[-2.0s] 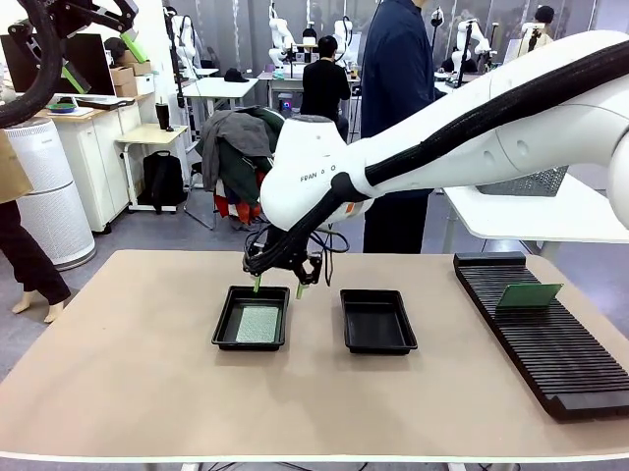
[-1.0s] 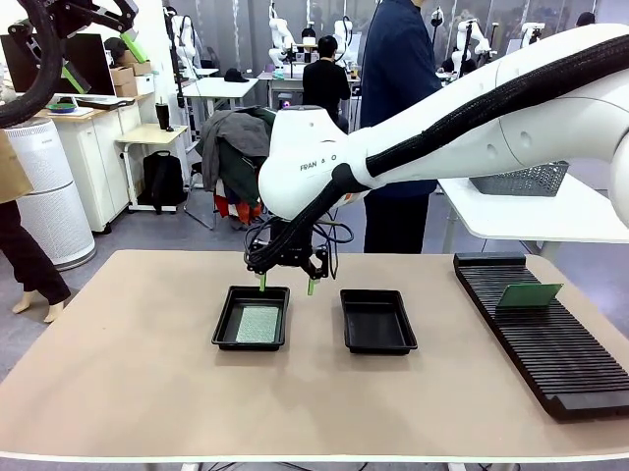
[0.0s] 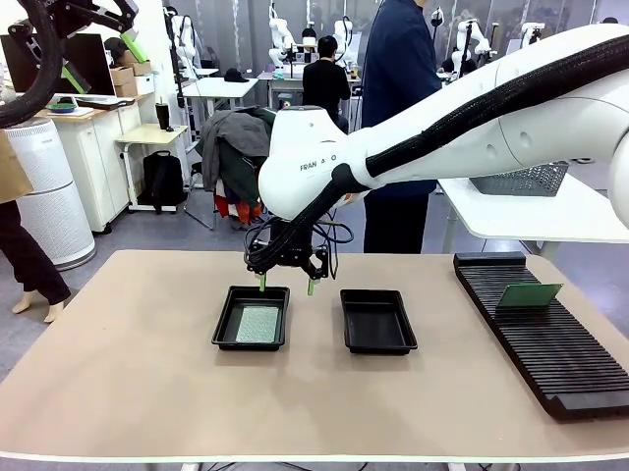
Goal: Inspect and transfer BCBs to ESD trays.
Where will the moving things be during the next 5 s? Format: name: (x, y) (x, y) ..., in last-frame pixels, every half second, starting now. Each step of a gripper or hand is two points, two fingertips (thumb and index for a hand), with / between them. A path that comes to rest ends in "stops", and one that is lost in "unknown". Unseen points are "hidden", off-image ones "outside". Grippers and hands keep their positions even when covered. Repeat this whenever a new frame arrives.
human hand: outside outside outside (515, 115)/(517, 123) outside outside outside outside outside outside (518, 152)/(522, 163)
robot's left gripper: (142, 62)/(90, 90) (148, 69)/(97, 96) (188, 143)/(138, 157) (216, 201)/(169, 211) (224, 244)/(179, 251) (235, 268)/(192, 272) (243, 293)/(201, 294) (245, 311)/(204, 311) (244, 314)/(203, 314) (244, 314)/(204, 314) (239, 316)/(205, 316)
robot's right gripper: (308, 292)/(264, 287) (308, 289)/(265, 283) (322, 269)/(279, 253) (342, 258)/(301, 232) (357, 249)/(318, 222) stops

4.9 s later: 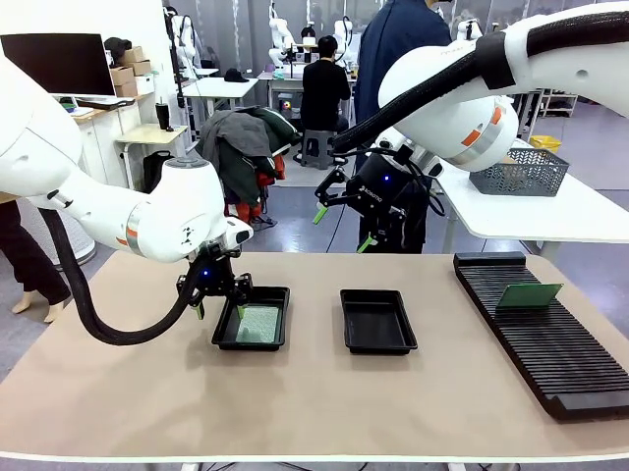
black plastic tray: (252, 318) (252, 318) (252, 318) (252, 318) (251, 318) (251, 316) (251, 316) (248, 315) (230, 308) (195, 305) (155, 312)
green circuit board: (258, 325) (258, 325) (258, 325) (258, 325) (257, 324) (257, 323) (257, 323) (254, 321) (236, 314) (200, 311) (159, 319)
human hand: (514, 159)/(519, 171) (533, 124)/(535, 133) outside outside outside outside outside outside outside outside outside
robot's left gripper: (241, 315)/(205, 315) (236, 319)/(209, 319) (233, 321)/(215, 321) (229, 321)/(221, 321) (226, 321)/(226, 321) (227, 319)/(226, 319) (226, 318)/(225, 318) (226, 319)/(225, 319) (210, 311)/(209, 311) (168, 307)/(167, 307) (123, 310)/(122, 310)

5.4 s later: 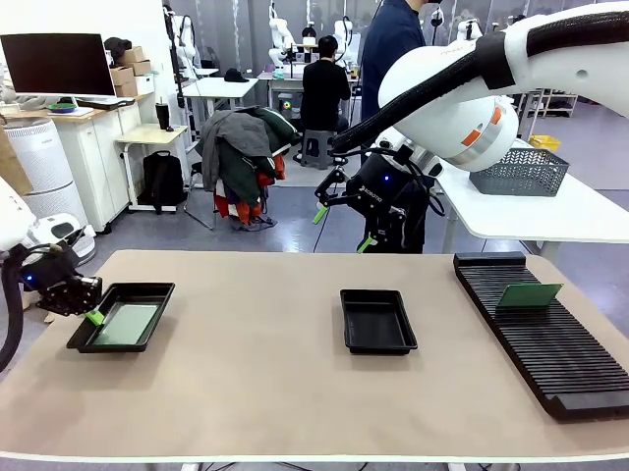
black plastic tray: (123, 318) (120, 326) (119, 331) stops
green circuit board: (127, 325) (124, 333) (123, 339) stops
robot's left gripper: (101, 321)/(100, 321) (96, 334)/(94, 334) (95, 335)/(94, 335) (101, 335)/(90, 337) (106, 328)/(77, 332) (101, 308)/(56, 307) (92, 297)/(45, 294) (90, 291)/(42, 288) stops

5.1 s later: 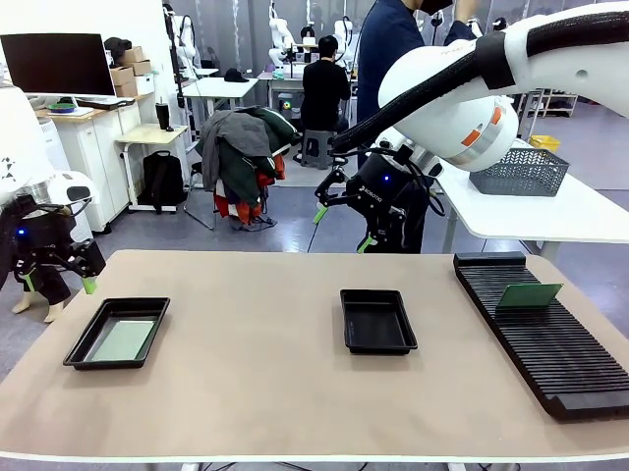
human hand: outside outside (450, 135)/(451, 144) (441, 153)/(441, 162) (426, 183)/(425, 190) (411, 213)/(409, 219) (404, 227)/(401, 233) (403, 229)/(400, 235) (404, 228)/(401, 234) (406, 225)/(403, 231) (413, 217)/(411, 223)
robot's right gripper: (356, 249)/(317, 222) (385, 235)/(343, 212) (505, 190)/(471, 187) (585, 158)/(586, 173) (615, 136)/outside (621, 136)/outside (621, 136)/outside (604, 155)/outside (569, 208)/(594, 236) (539, 247)/(563, 276) (528, 266)/(550, 294)

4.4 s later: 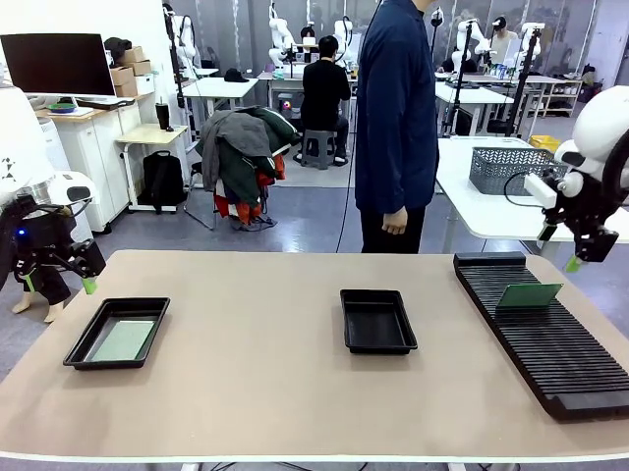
human hand: (405, 227)/(402, 233) (412, 218)/(409, 225) (419, 210)/(416, 216) (418, 206)/(415, 213) stops
robot's right gripper: (544, 241)/(567, 270) (530, 263)/(552, 291) (525, 276)/(546, 303) (523, 277)/(544, 304) (523, 279)/(542, 304) (527, 285)/(542, 305) (529, 289)/(540, 304) (531, 291)/(537, 300) (532, 295)/(533, 297) stops

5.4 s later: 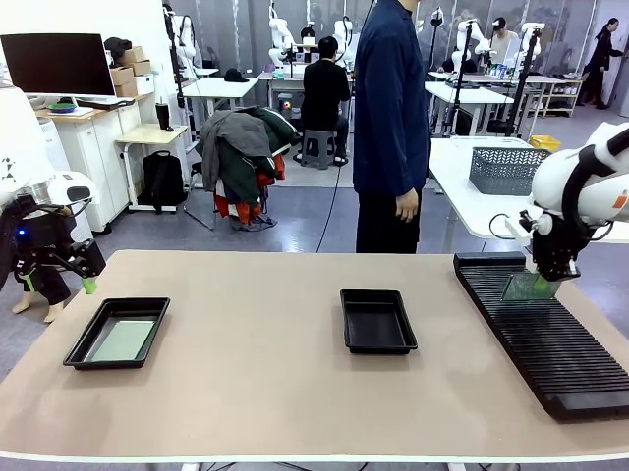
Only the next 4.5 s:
green circuit board: (533, 287) (570, 236) (608, 185) (617, 160) (616, 156) (610, 163) (590, 180) (520, 227) (440, 268) (396, 284)
human hand: (417, 212)/(411, 219) (420, 214)/(415, 222) (424, 216)/(420, 224) (428, 224)/(424, 231) (431, 226)/(426, 233) (430, 225)/(423, 234) (429, 225)/(420, 234) (429, 225)/(423, 233) (429, 224)/(422, 233) (420, 220)/(414, 229)
robot's right gripper: (537, 288)/(537, 288) (581, 244)/(581, 244) outside outside outside outside (609, 183)/(609, 183) (514, 232)/(513, 232) (436, 273)/(435, 272) (394, 287)/(393, 286)

